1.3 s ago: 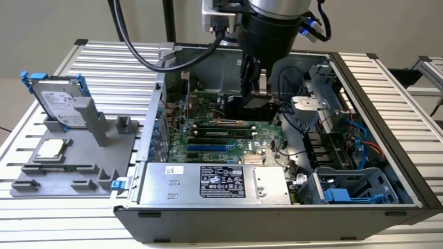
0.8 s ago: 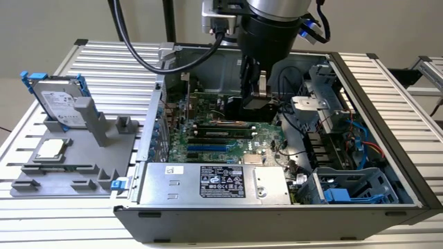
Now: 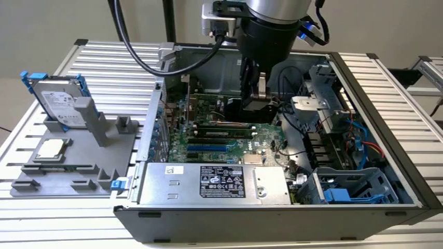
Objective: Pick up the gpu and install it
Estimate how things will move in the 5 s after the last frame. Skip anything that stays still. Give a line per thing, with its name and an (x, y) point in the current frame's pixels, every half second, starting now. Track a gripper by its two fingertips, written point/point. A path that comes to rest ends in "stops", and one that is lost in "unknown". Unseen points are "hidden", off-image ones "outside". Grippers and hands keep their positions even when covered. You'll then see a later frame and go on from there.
robot gripper: (253, 109)/(253, 104) (253, 109)/(253, 103) (253, 108)/(253, 103) (253, 108)/(253, 102) (253, 105)/(252, 100) (252, 101)/(251, 96) stops

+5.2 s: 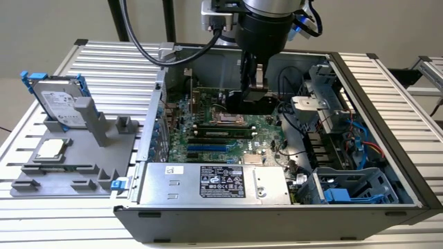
green graphics card with black cooler: (234, 100) (234, 101) (233, 101) (233, 102) (233, 102) (231, 104) (229, 107) (228, 109) stops
robot gripper: (252, 100)/(251, 95) (252, 100)/(251, 95) (251, 101)/(251, 96) (251, 101)/(250, 96) (251, 101)/(250, 97) (249, 104)/(248, 99) (247, 108)/(247, 102) (246, 110)/(245, 105) stops

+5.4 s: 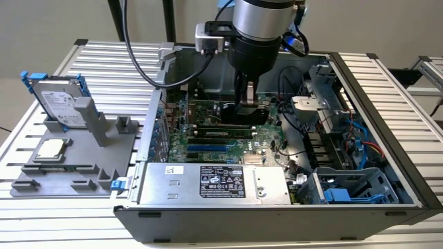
green graphics card with black cooler: (228, 113) (227, 114) (227, 116) (227, 117) (226, 118) (226, 119) (226, 119) stops
robot gripper: (245, 113)/(244, 108) (244, 115)/(244, 110) (244, 117)/(244, 112) (244, 119)/(243, 113) (244, 120)/(243, 115) (243, 121)/(242, 115) (243, 121)/(242, 116) stops

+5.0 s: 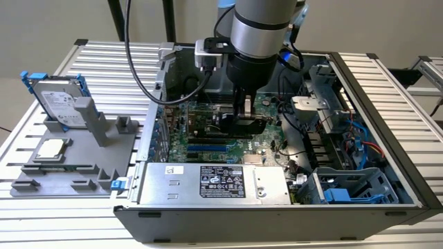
green graphics card with black cooler: (226, 122) (226, 123) (225, 124) (225, 124) (225, 125) (225, 126) (224, 126) (223, 127) (223, 128) (220, 129) (218, 130)
robot gripper: (243, 125)/(242, 119) (243, 125)/(242, 120) (242, 126)/(242, 120) (242, 126)/(241, 121) (242, 127)/(241, 121) (241, 128)/(241, 122) (241, 129)/(240, 123) (240, 130)/(239, 124) (239, 131)/(239, 125) (237, 132)/(236, 126) (234, 133)/(233, 128)

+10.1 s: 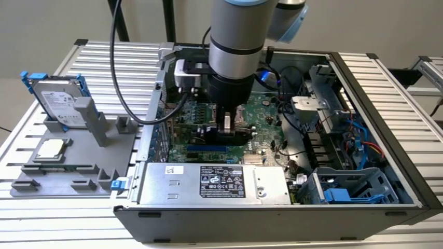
green graphics card with black cooler: (210, 134) (209, 135) (207, 135) (205, 135) (204, 136) stops
robot gripper: (226, 138)/(225, 132) (224, 138)/(223, 132) (222, 138)/(222, 133) (220, 139)/(220, 133) (219, 139)/(219, 133) (218, 140)/(218, 134) stops

